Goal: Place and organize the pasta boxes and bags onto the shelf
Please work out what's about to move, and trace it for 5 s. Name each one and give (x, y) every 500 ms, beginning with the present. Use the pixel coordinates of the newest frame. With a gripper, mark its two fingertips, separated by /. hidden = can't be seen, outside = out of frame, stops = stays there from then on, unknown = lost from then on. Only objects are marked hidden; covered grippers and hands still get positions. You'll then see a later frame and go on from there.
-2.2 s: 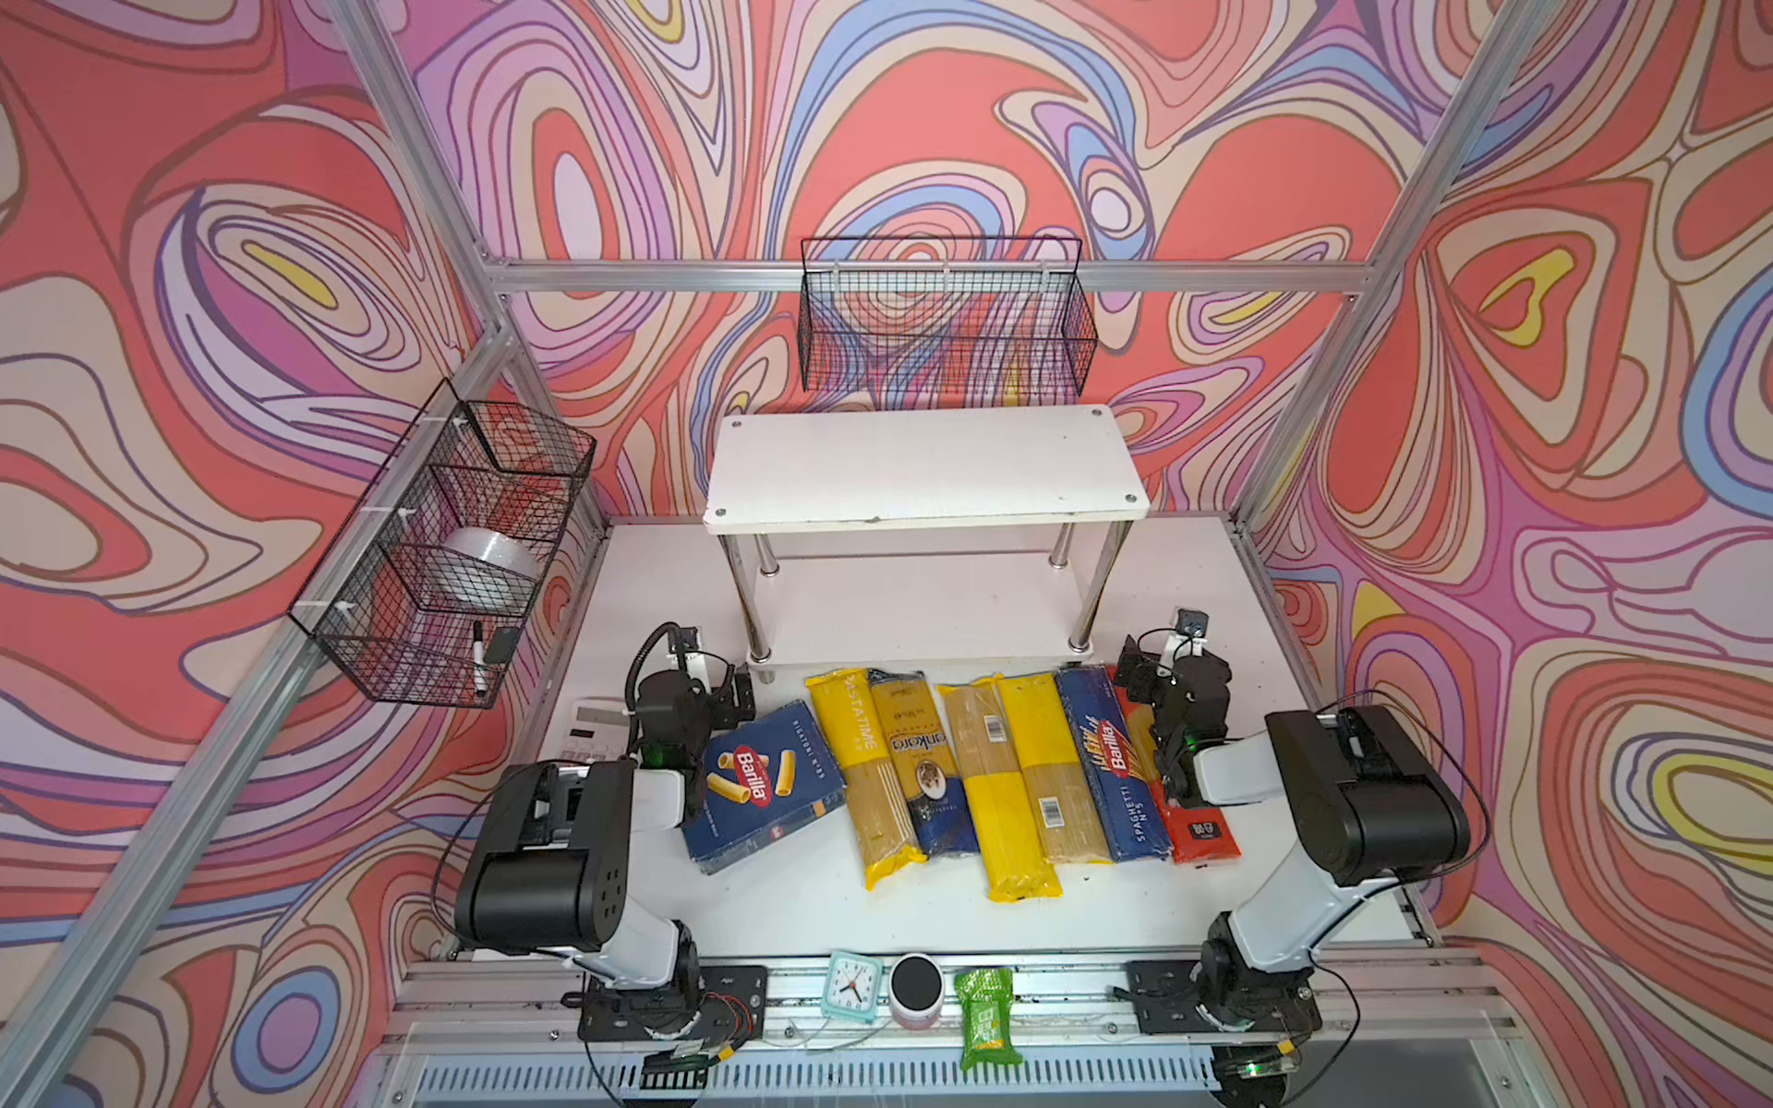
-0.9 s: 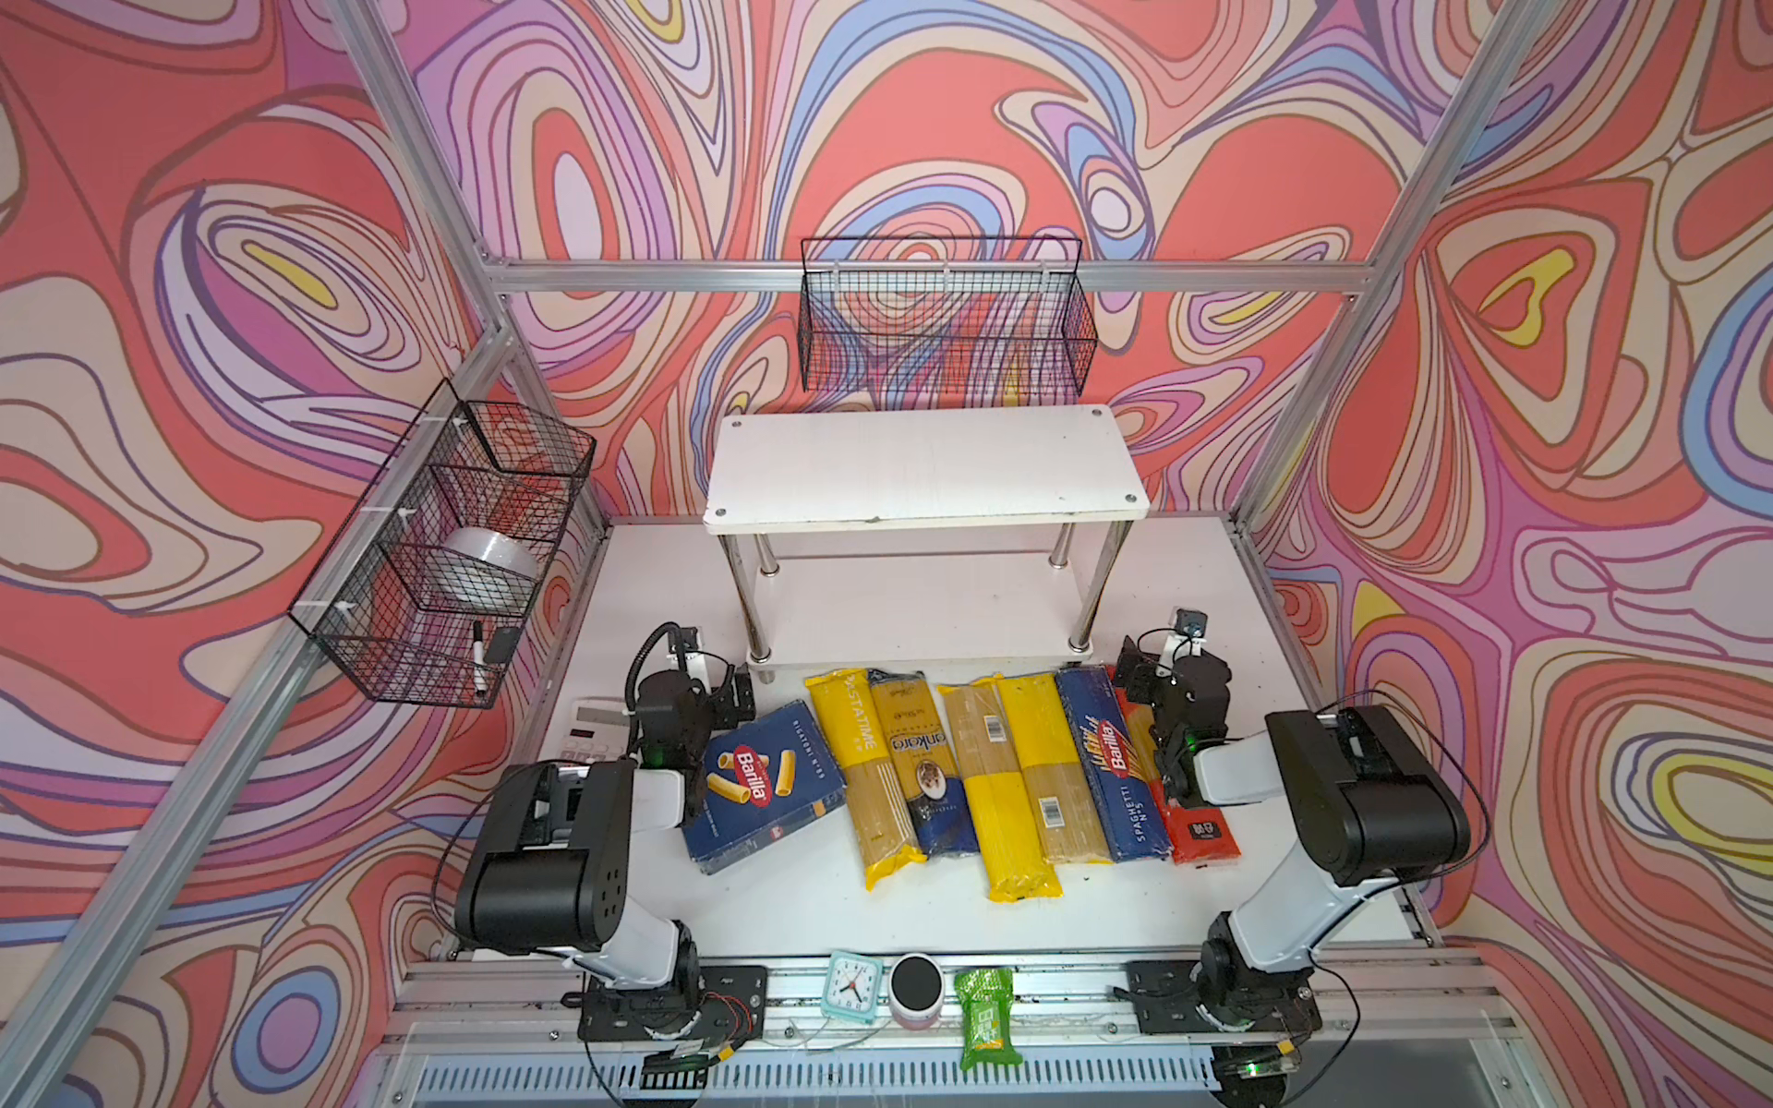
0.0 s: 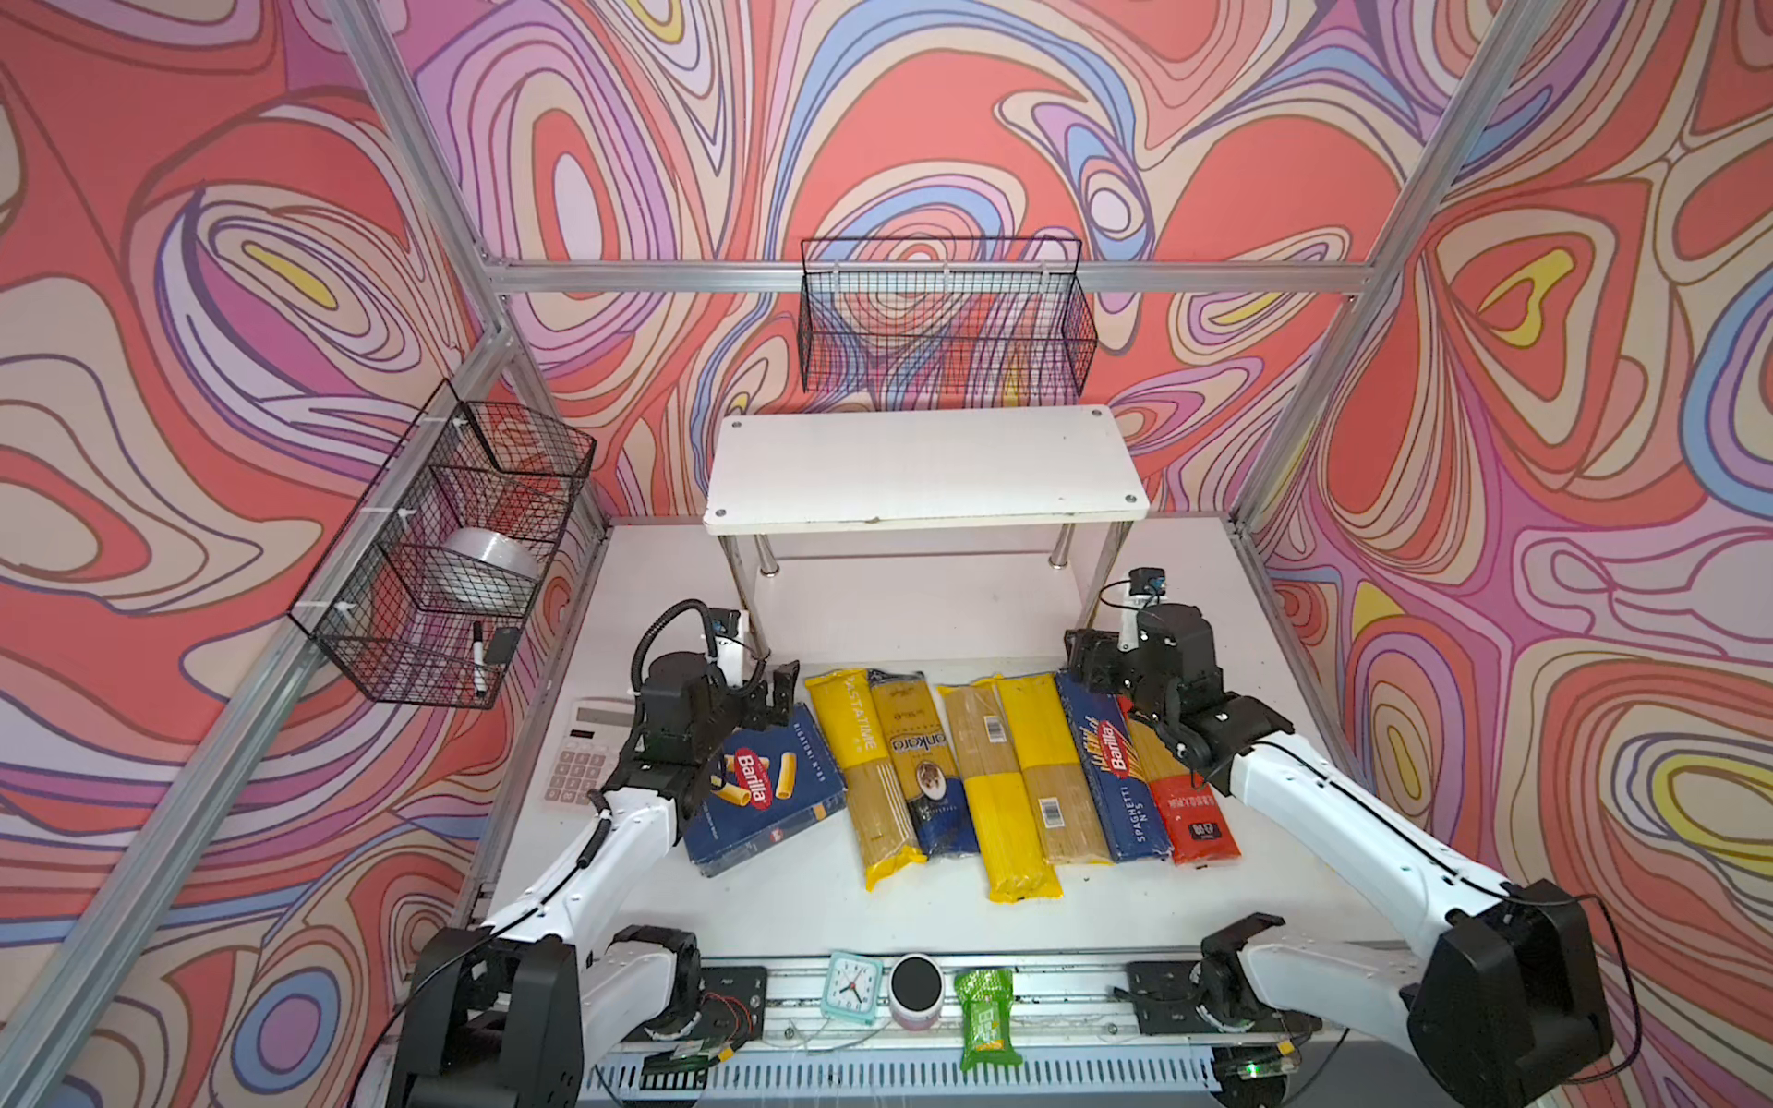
robot's left gripper: (727, 651)/(794, 663) (735, 682)/(801, 696) (740, 692)/(804, 707) stops
robot's right gripper: (1069, 633)/(1124, 637) (1044, 741)/(1098, 742) (1036, 768)/(1088, 768) (1026, 779)/(1078, 779) (1031, 789)/(1085, 790) (1034, 787)/(1092, 789) (1032, 791)/(1090, 793) (1032, 794)/(1089, 795) (1040, 793)/(1082, 795) stops

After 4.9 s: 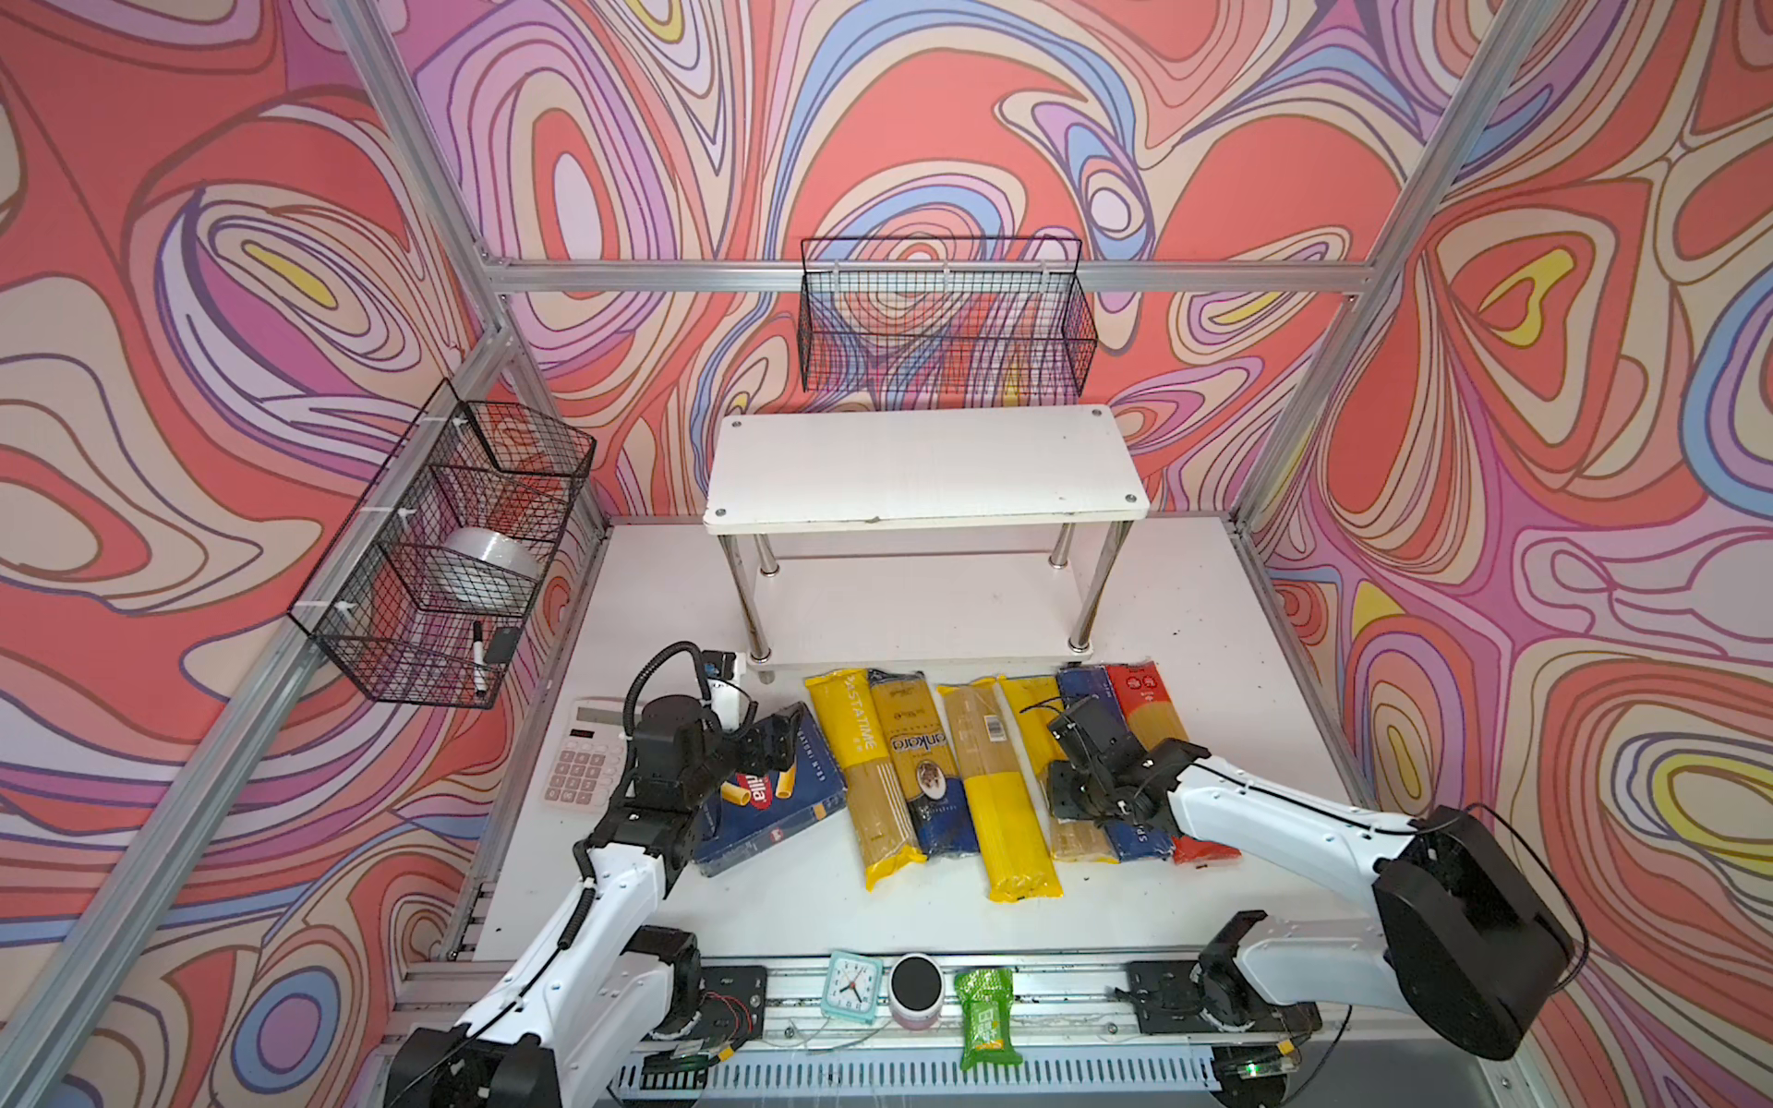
yellow spaghetti bag with white label: (1055, 767) (1055, 767) (1055, 765) (1050, 766) (1050, 773) (1050, 773) (1049, 770) (1048, 768) (1045, 771) (1022, 748) (1008, 704)
robot's right gripper: (1051, 792)/(1080, 793) (1052, 787)/(1077, 786) (1052, 782)/(1072, 781) (1036, 786)/(1063, 786) (1033, 792)/(1083, 791) (1030, 793)/(1081, 791) (1035, 788)/(1074, 788) (1036, 786)/(1063, 787) (1040, 793)/(1062, 792) (1016, 762)/(1034, 759) (1007, 722)/(1022, 714)

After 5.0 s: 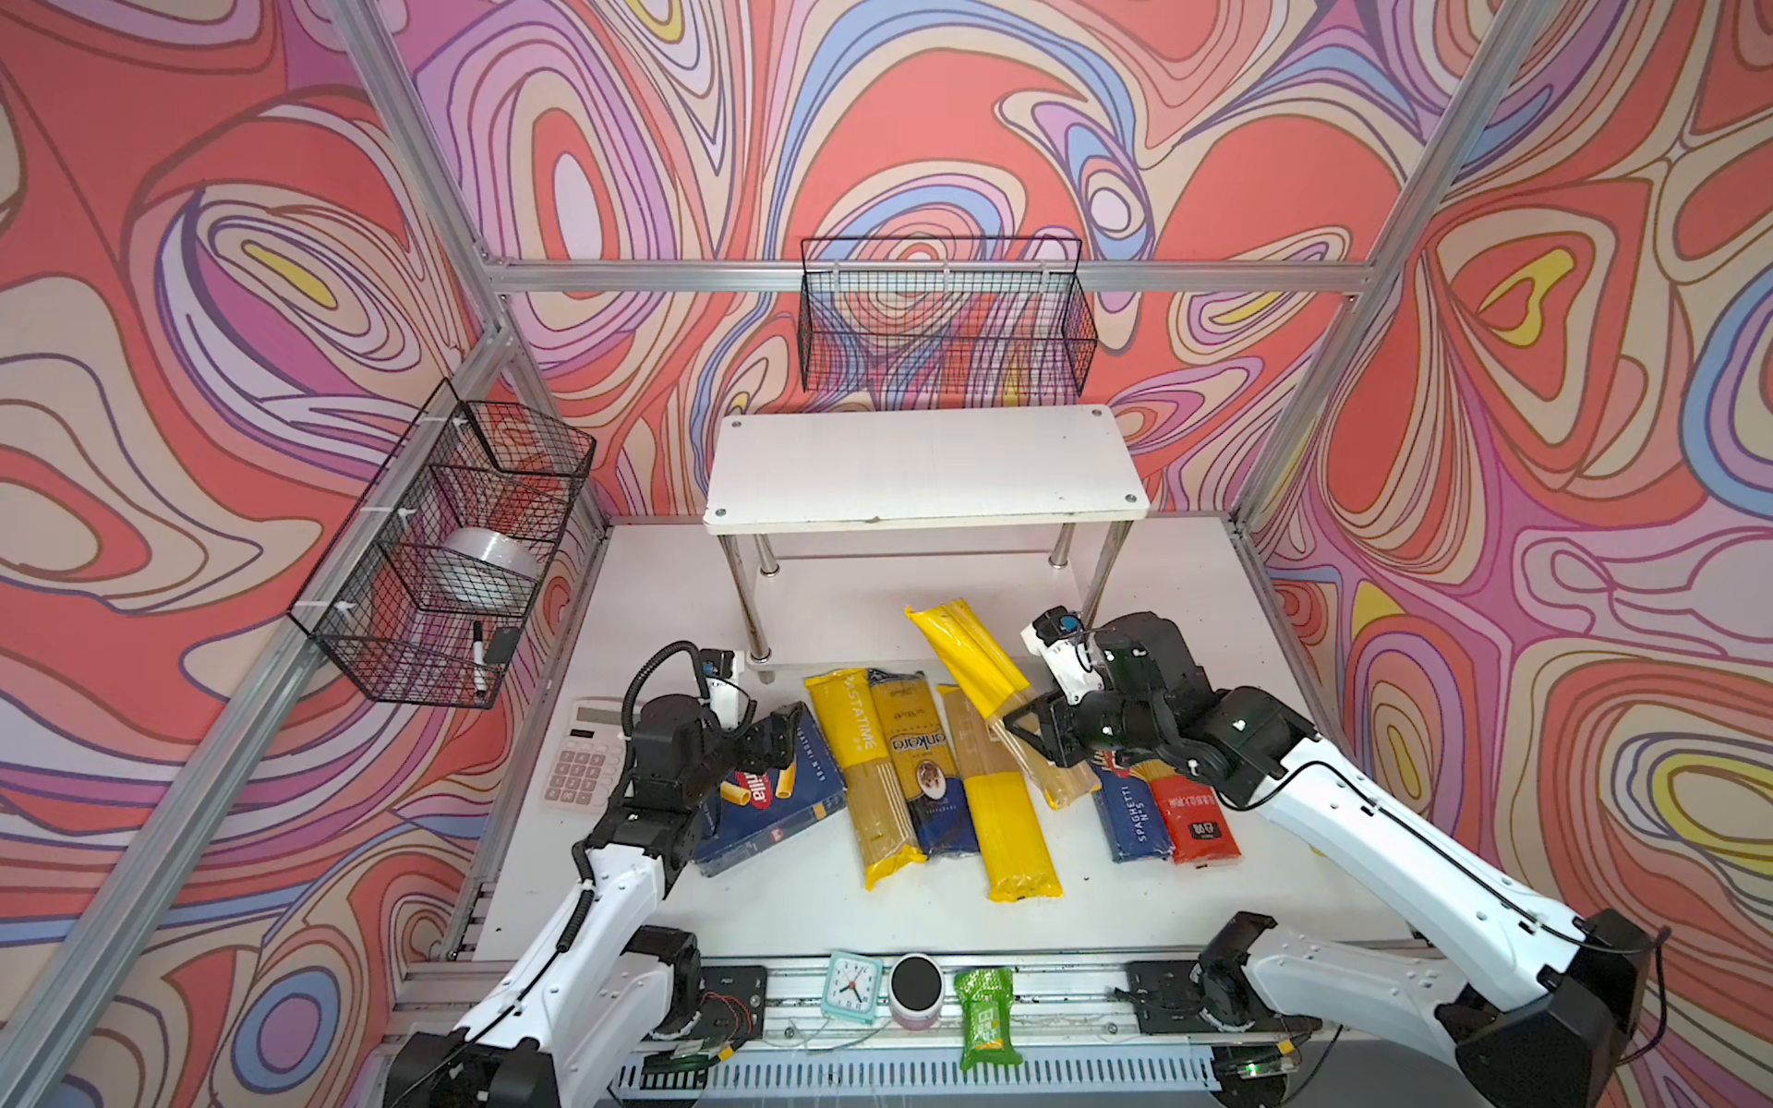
yellow spaghetti bag with white label: (1008, 704) (1014, 678) (1038, 613) (1051, 541) (1071, 495) (1092, 474) (1103, 463) (1102, 466) stops
robot's right gripper: (1007, 722)/(1022, 714) (1017, 700)/(1032, 691) (1034, 659)/(1049, 650) (1052, 560)/(1073, 553) (1058, 525)/(1078, 519) (1081, 491)/(1102, 486) (1097, 478)/(1117, 475) (1091, 480)/(1120, 475) (1103, 472)/(1144, 465) (1139, 534)/(1180, 531) (1104, 573)/(1139, 568)

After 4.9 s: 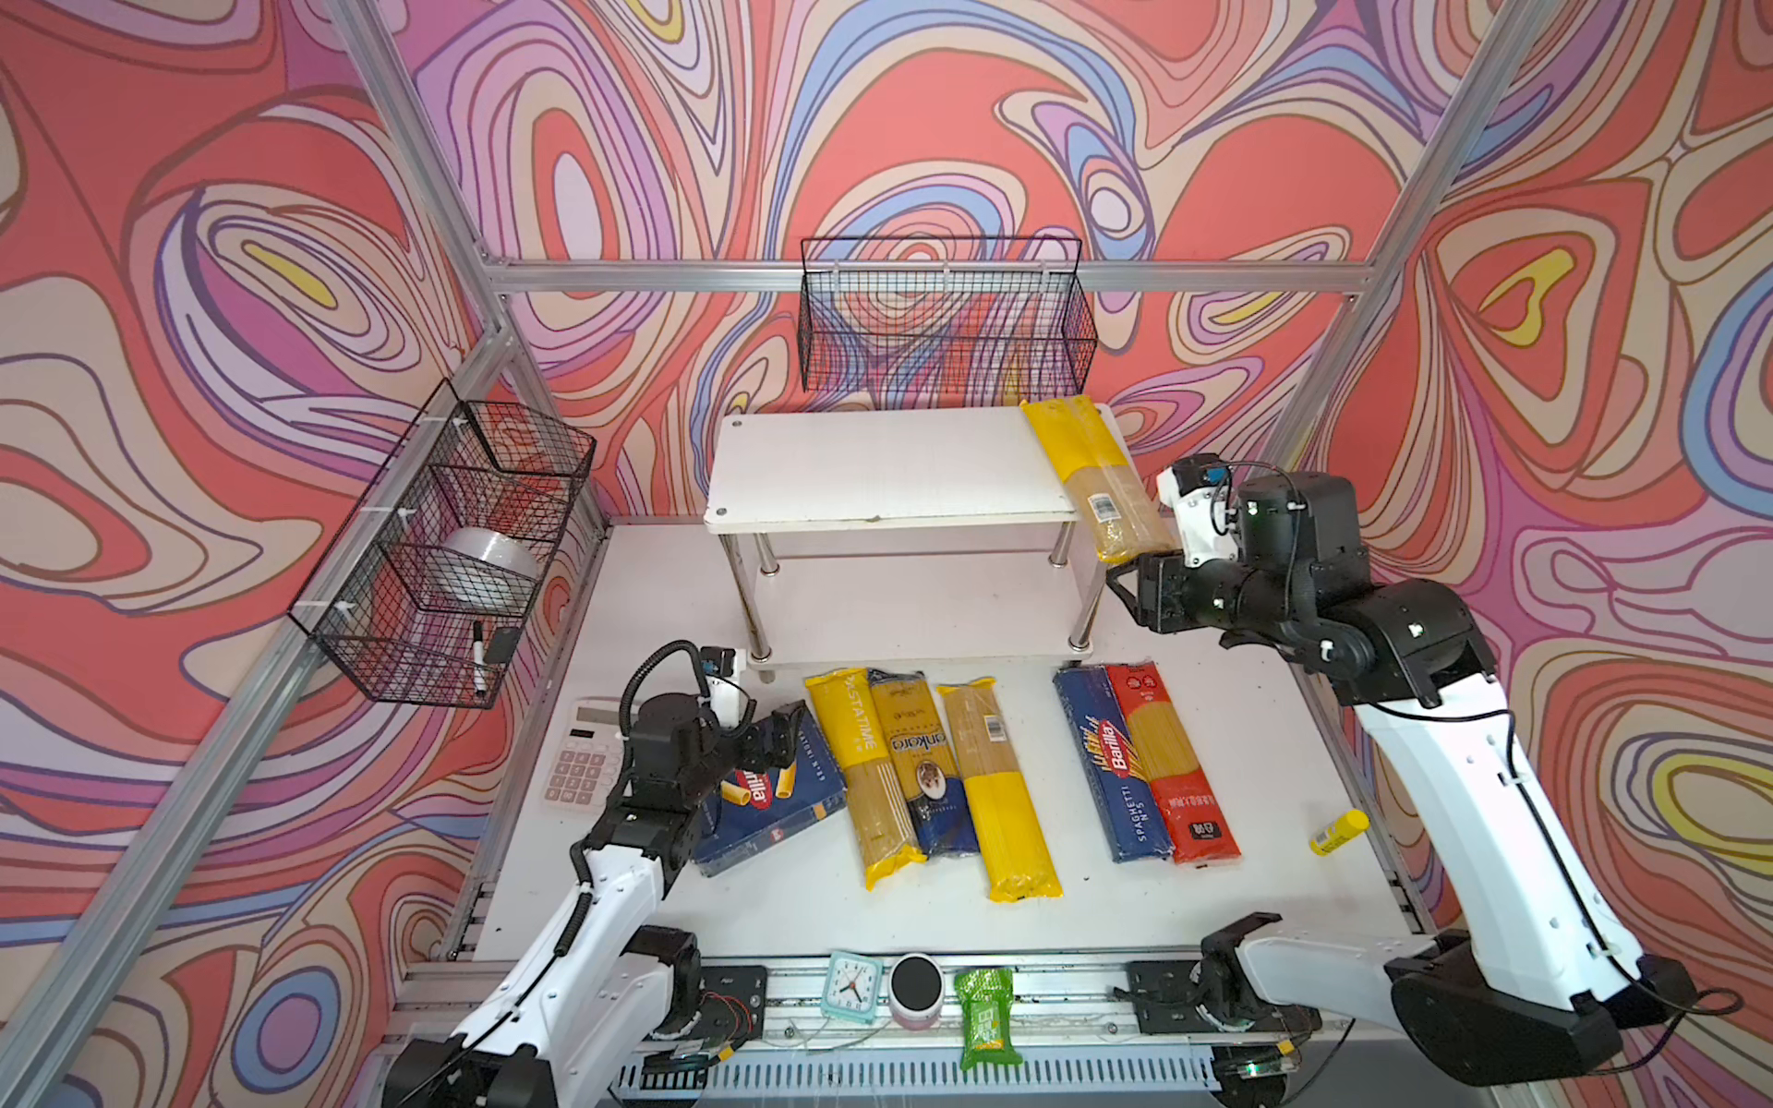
robot's left gripper: (738, 692)/(802, 705) (738, 694)/(803, 706) (738, 693)/(803, 705) (738, 691)/(802, 704) (737, 690)/(802, 703) (740, 692)/(804, 706) (741, 692)/(805, 707) (741, 696)/(804, 710) (740, 696)/(804, 711) (740, 698)/(804, 711) (775, 700)/(833, 717)
robot's right gripper: (1110, 577)/(1146, 572) (1076, 559)/(1109, 555) (1062, 556)/(1094, 552) (1054, 551)/(1085, 545) (1063, 663)/(1082, 652) (1033, 758)/(1057, 754) (1007, 792)/(1048, 784) (987, 801)/(1042, 788) (974, 815)/(1032, 801) (975, 822)/(1033, 808) (994, 834)/(1056, 825)

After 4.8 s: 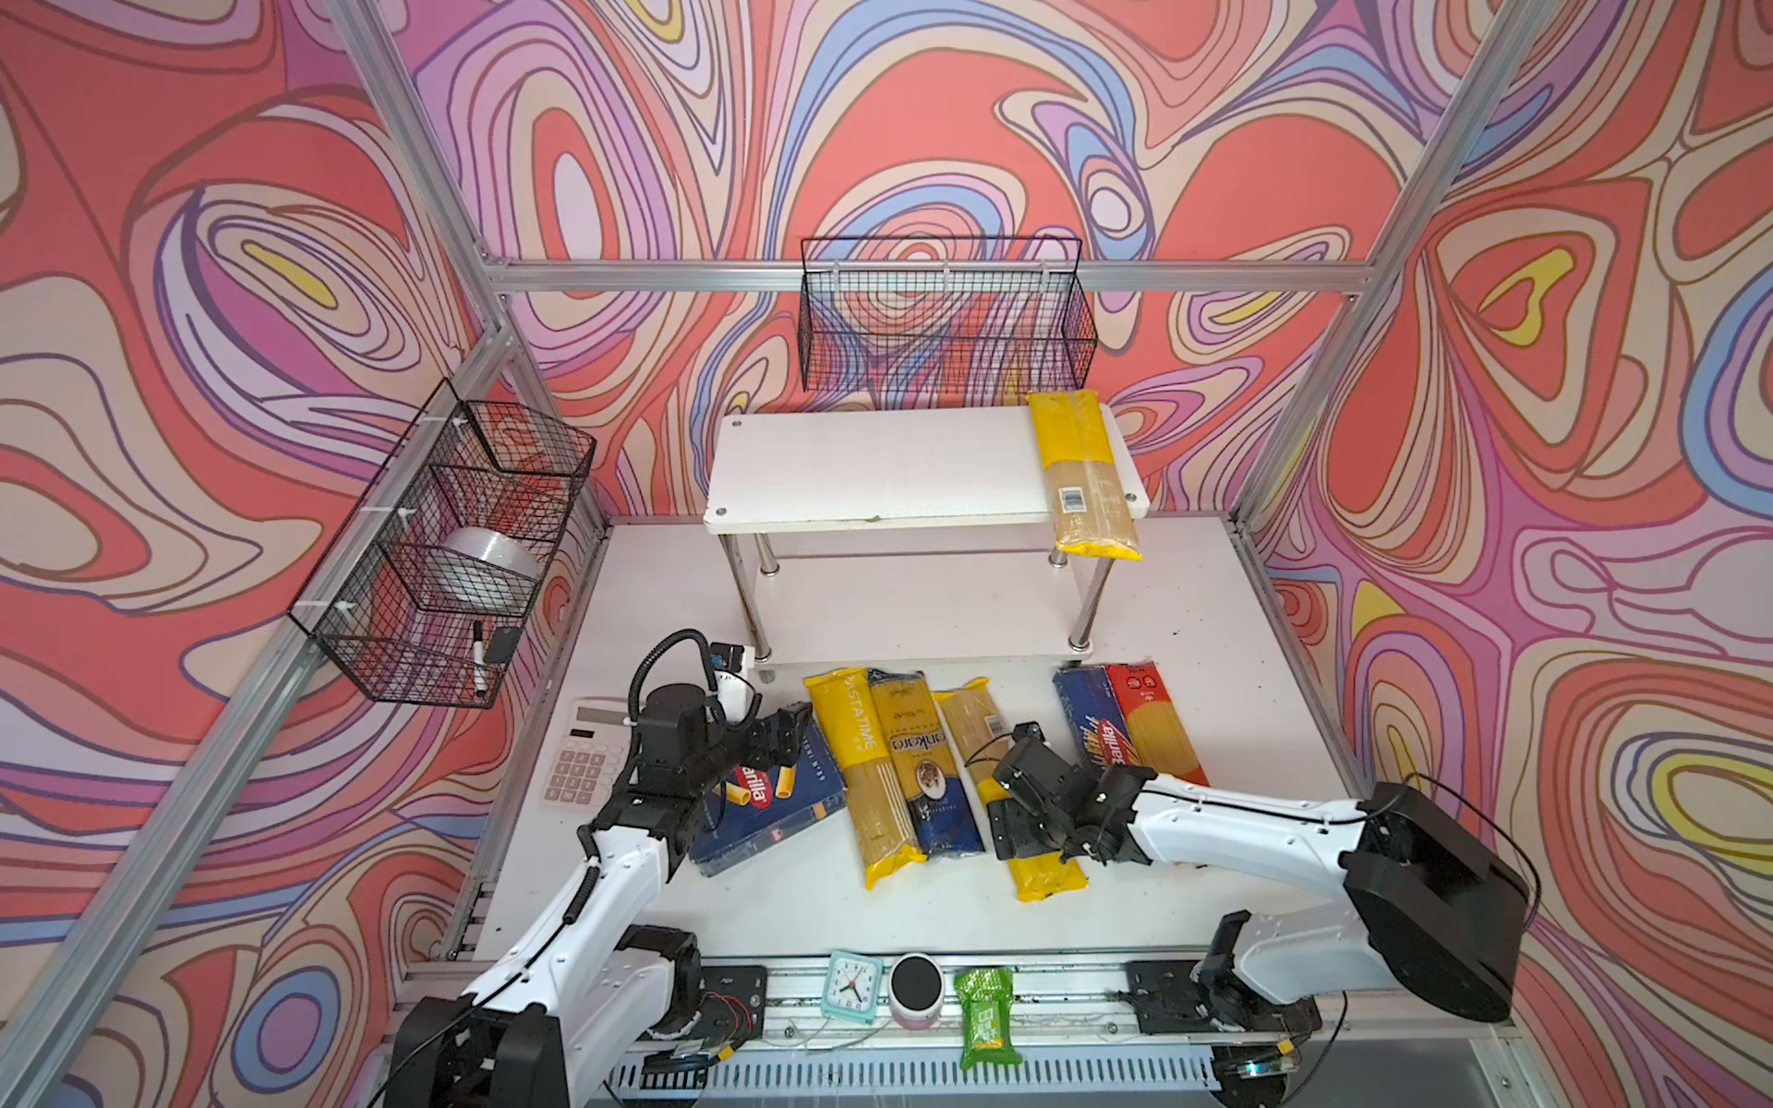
long yellow spaghetti bag: (1008, 789) (1008, 789) (1008, 789) (1008, 789) (1005, 788) (1007, 790) (1012, 793) (1003, 773) (978, 726) (961, 681) (958, 623)
robot's left gripper: (747, 695)/(809, 707) (820, 721)/(873, 754) stops
robot's right gripper: (994, 829)/(1054, 816) (988, 828)/(1051, 816) (989, 822)/(1051, 810) (988, 817)/(1036, 807) (992, 816)/(1024, 810) (996, 823)/(1019, 818) (1006, 819)/(1024, 815) (1000, 797)/(1015, 792) (982, 757)/(996, 750) (968, 714)/(983, 705) (961, 646)/(978, 638)

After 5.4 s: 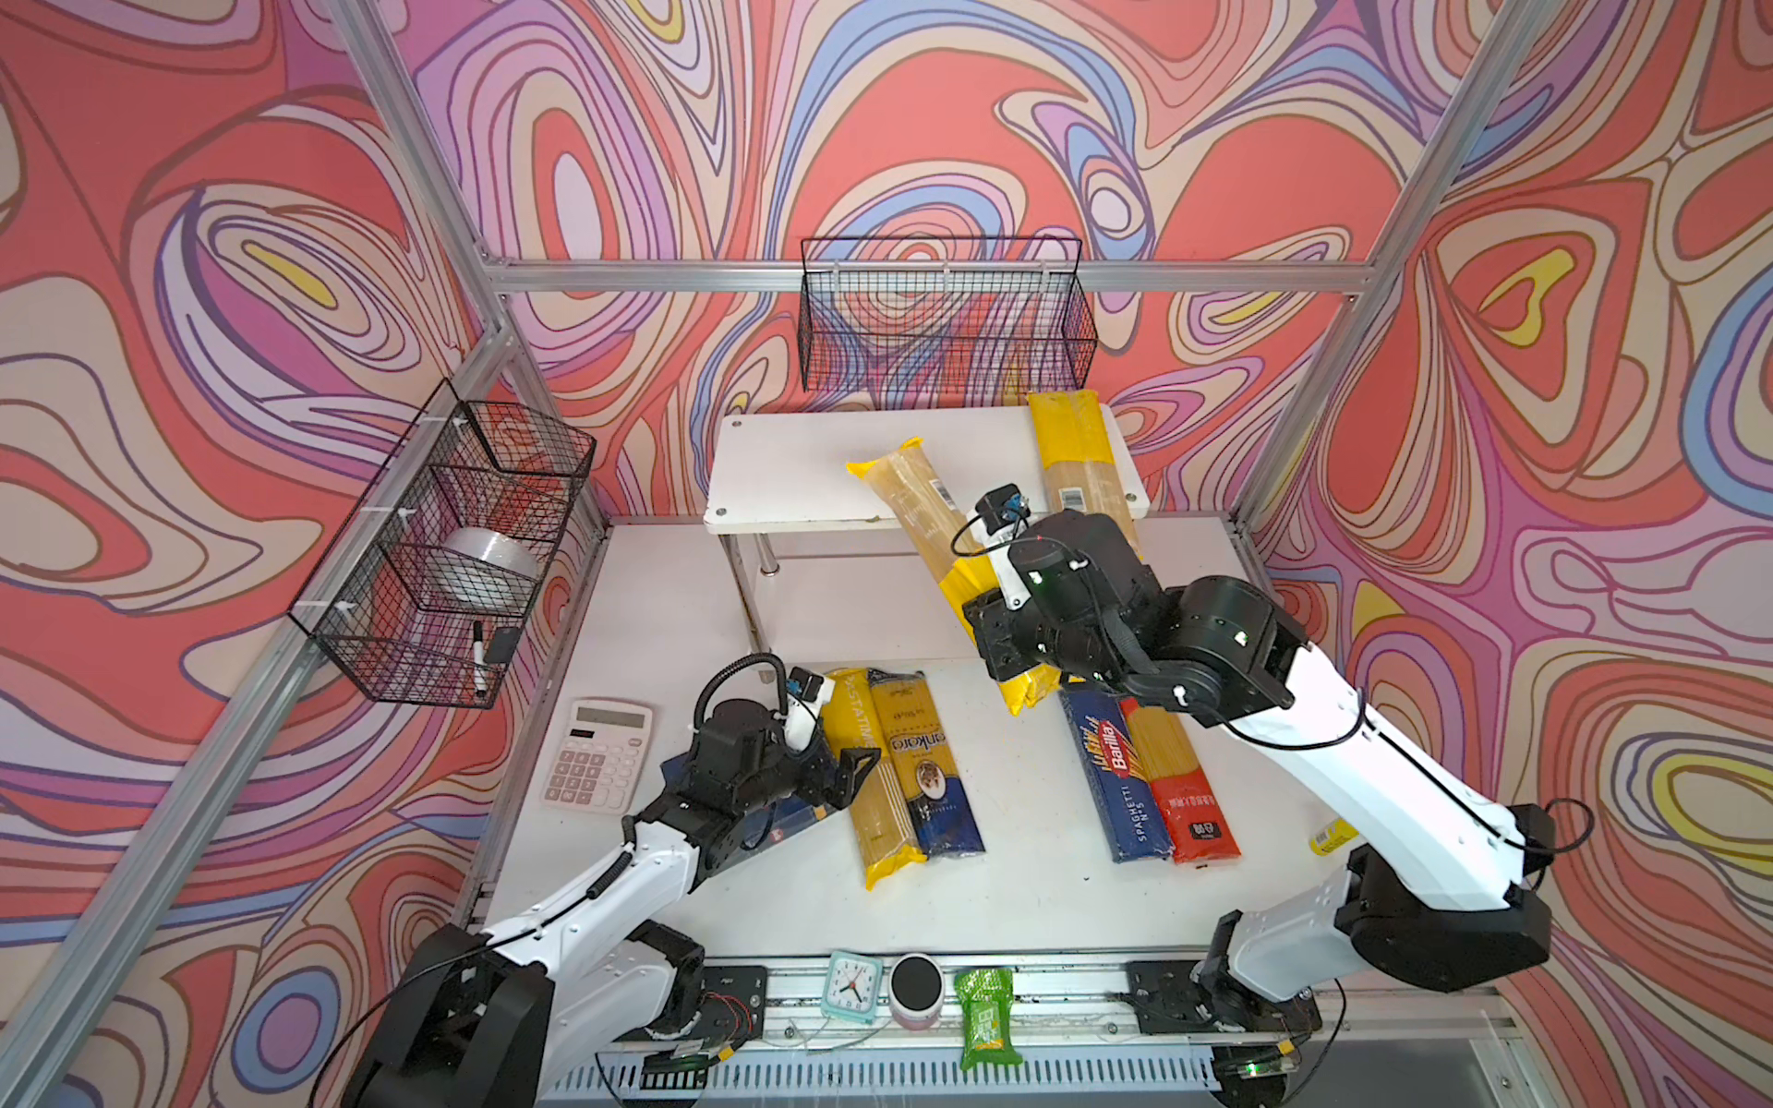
long yellow spaghetti bag: (958, 573) (978, 524) (987, 485) (992, 462) (992, 460) (992, 490) (992, 490) (992, 490) (989, 489) (975, 481) (967, 476)
robot's right gripper: (969, 608)/(986, 601) (980, 552)/(998, 546) (977, 507)/(994, 503) (982, 487)/(999, 484) (976, 468)/(1007, 464) (976, 441)/(1014, 438) (1024, 526)/(1060, 517) (1005, 621)/(1036, 608) (973, 595)/(1002, 582) (943, 583)/(971, 570) (924, 560)/(952, 547)

